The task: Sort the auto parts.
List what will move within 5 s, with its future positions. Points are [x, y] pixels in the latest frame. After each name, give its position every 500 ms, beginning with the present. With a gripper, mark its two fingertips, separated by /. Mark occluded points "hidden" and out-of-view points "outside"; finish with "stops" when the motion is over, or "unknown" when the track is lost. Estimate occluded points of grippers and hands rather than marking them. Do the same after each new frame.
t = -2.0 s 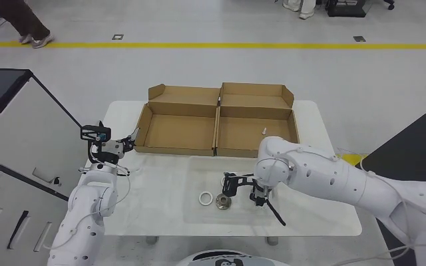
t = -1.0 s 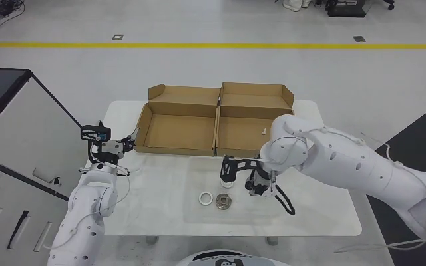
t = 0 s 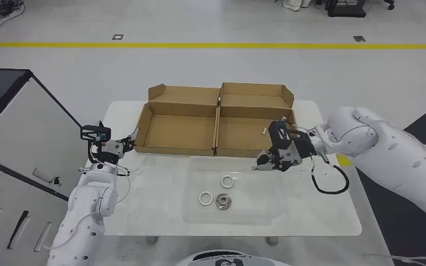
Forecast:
small silver bolt: [254, 168] [249, 165] [246, 162] [246, 162] [249, 150] [253, 152] [244, 152] [241, 152] [244, 156] [265, 154] [280, 150]
robot's right gripper: [256, 167]/[256, 167] [249, 165]/[249, 164] [247, 161]/[247, 161] [247, 161]/[247, 161] [251, 150]/[251, 149] [255, 151]/[254, 150] [243, 154]/[242, 154] [244, 151]/[243, 150] [243, 151]/[242, 151] [267, 158]/[265, 157] [298, 146]/[296, 145]

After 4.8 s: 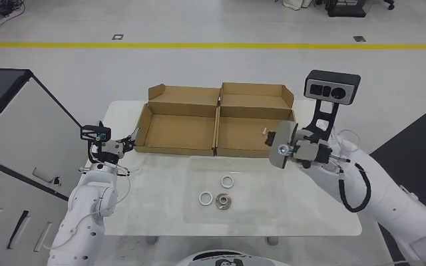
small silver bolt: [285, 150] [273, 150] [294, 149] [284, 151] [293, 155] [308, 156] [299, 140] [277, 95] [272, 82] [271, 90] [264, 99]
robot's right gripper: [288, 149]/[286, 149] [274, 149]/[272, 148] [302, 148]/[301, 148] [279, 151]/[278, 150] [301, 151]/[299, 151] [309, 155]/[308, 155] [309, 153]/[308, 153] [271, 76]/[270, 76] [275, 87]/[275, 87] [274, 78]/[274, 78] [265, 98]/[266, 98]

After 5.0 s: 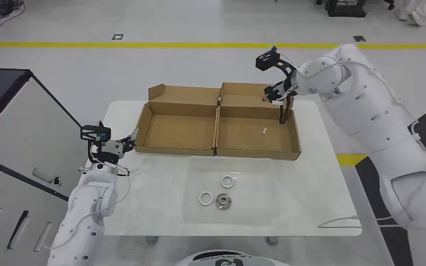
small silver bolt: [264, 99] [263, 119] [256, 128] hidden hidden hidden [247, 138] stops
robot's right gripper: [265, 98]/[266, 98] [264, 120]/[264, 119] [257, 128]/[257, 127] [253, 130]/[254, 130] [248, 133]/[249, 133] [248, 136]/[248, 136] [242, 138]/[255, 131] [231, 130]/[256, 117] [232, 127]/[258, 114] [250, 136]/[269, 127] [290, 133]/[287, 131]

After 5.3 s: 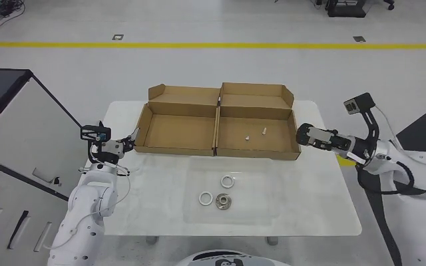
robot's left gripper: [98, 124]/[141, 130] [98, 124]/[141, 130] [102, 119]/[147, 130] [134, 118]/[174, 146] [153, 112]/[187, 147] [181, 113]/[206, 154] [210, 128]/[223, 173] [222, 142]/[229, 185] [222, 162]/[227, 205] [222, 167]/[228, 210] [224, 166]/[230, 210]

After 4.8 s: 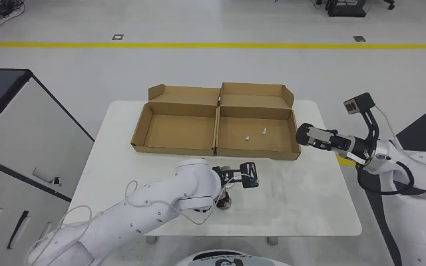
robot's left gripper: [222, 167]/[228, 210] [222, 169]/[229, 212] [225, 177]/[229, 213] [223, 185]/[226, 216] [224, 192]/[225, 213] stops

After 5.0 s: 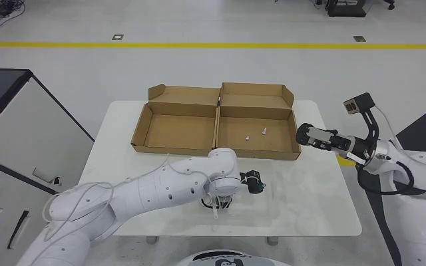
round metal flange: [224, 201] hidden hidden hidden [229, 188] [228, 183] [225, 186] [212, 178] [196, 176] [191, 180] [192, 180]
robot's left gripper: [222, 193]/[224, 206] [223, 194]/[224, 201] [225, 190]/[226, 198] [221, 188]/[221, 196] [231, 181]/[232, 189] [224, 178]/[225, 185] [227, 182]/[224, 189] [218, 174]/[211, 181] [197, 162]/[184, 171] [198, 170]/[184, 181] [197, 170]/[184, 180]

